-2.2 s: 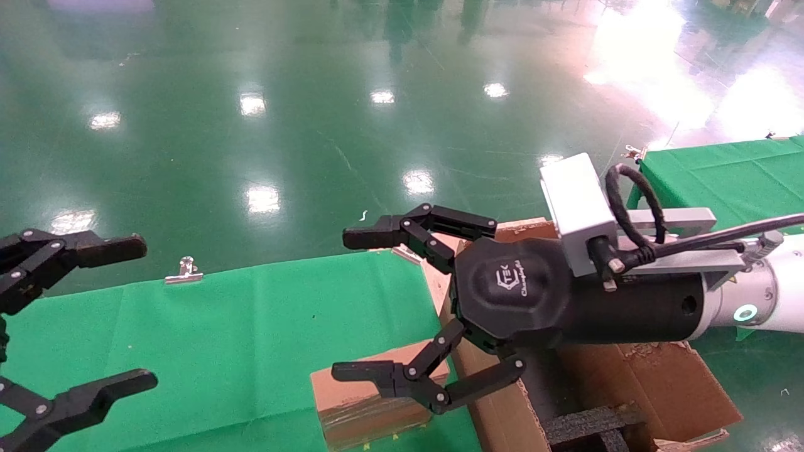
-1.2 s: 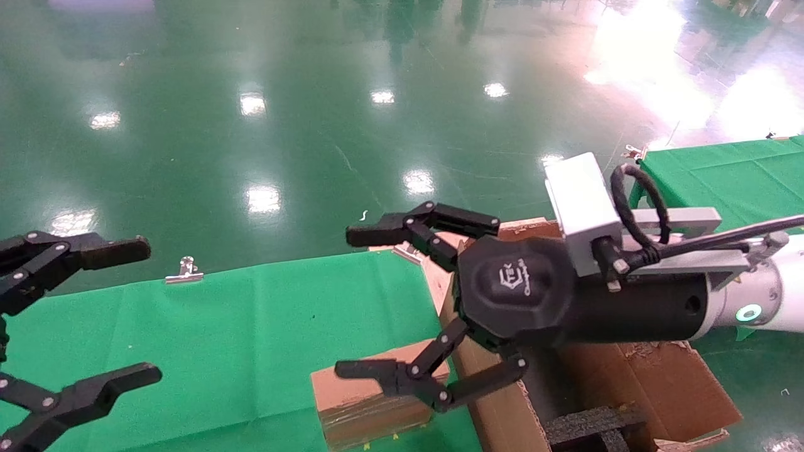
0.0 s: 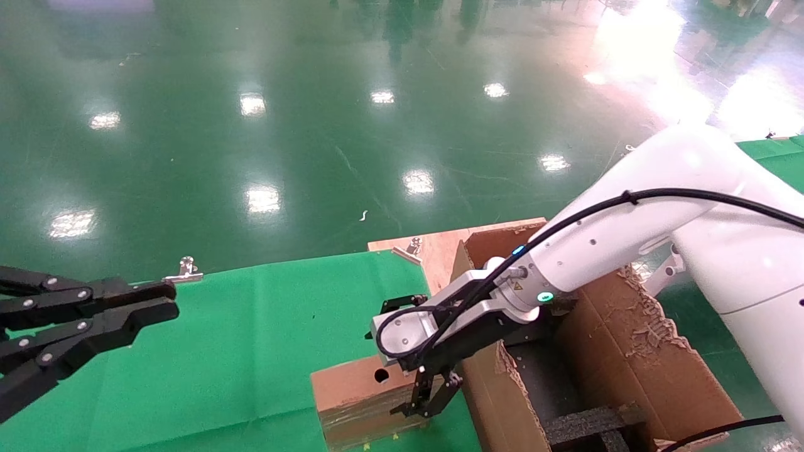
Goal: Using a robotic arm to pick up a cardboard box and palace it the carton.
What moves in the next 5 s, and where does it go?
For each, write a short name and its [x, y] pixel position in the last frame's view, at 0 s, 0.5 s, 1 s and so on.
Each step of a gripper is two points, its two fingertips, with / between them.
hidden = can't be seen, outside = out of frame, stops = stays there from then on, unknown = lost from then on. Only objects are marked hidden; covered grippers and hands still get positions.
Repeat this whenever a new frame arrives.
small cardboard box: [378, 394] [378, 394] [378, 394] [376, 383] [381, 298] [393, 216] [471, 200] [578, 218] [618, 268] [617, 279] [629, 288]
robot's left gripper: [112, 316]/[110, 297] [112, 312]/[110, 301] [110, 327]/[105, 287] [100, 356]/[90, 268] [87, 375]/[76, 258] stops
robot's right gripper: [391, 400]/[371, 341] [397, 400]/[375, 345] [392, 394]/[375, 350] [384, 380]/[376, 358] [391, 299]/[387, 286] [410, 201]/[406, 188] [477, 187]/[475, 175] [594, 219]/[593, 207] [632, 257]/[632, 247] [631, 269]/[633, 261] [635, 273]/[642, 270]

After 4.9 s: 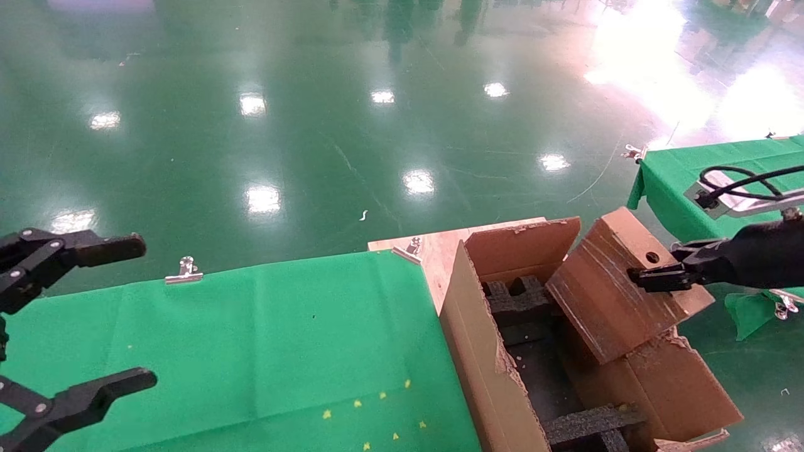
small cardboard box: [627, 285] [638, 299] [637, 314] [628, 326] [618, 338] [607, 343] [598, 349] [592, 353] [586, 357] stops
robot's right gripper: [634, 271]/[640, 266] [638, 280]/[646, 278] [640, 296]/[647, 294] [638, 316]/[645, 314] [621, 325]/[627, 324] [603, 335]/[609, 333] [592, 343]/[598, 341] [589, 344]/[597, 342] [587, 335]/[605, 330] [570, 288]/[600, 276] [493, 259]/[518, 227]

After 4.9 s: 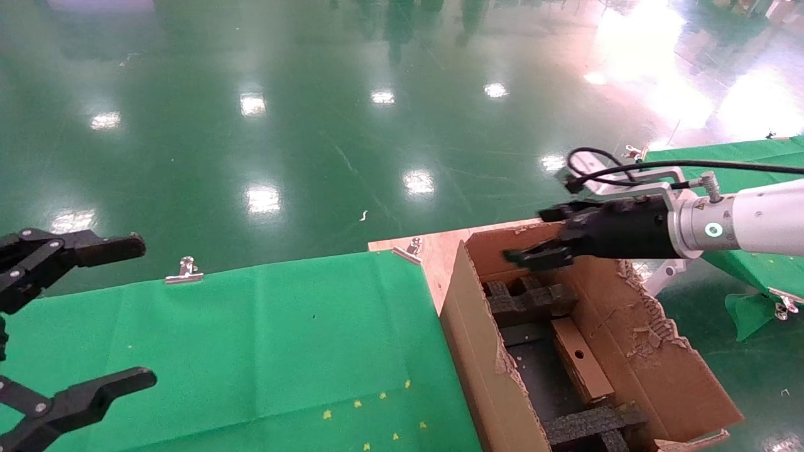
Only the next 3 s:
robot's right gripper: [508, 257]/[535, 230] [473, 266]/[495, 230] [438, 273]/[458, 233] [390, 289]/[407, 237] [357, 308]/[370, 239] [349, 336]/[355, 241] [354, 352]/[357, 244]

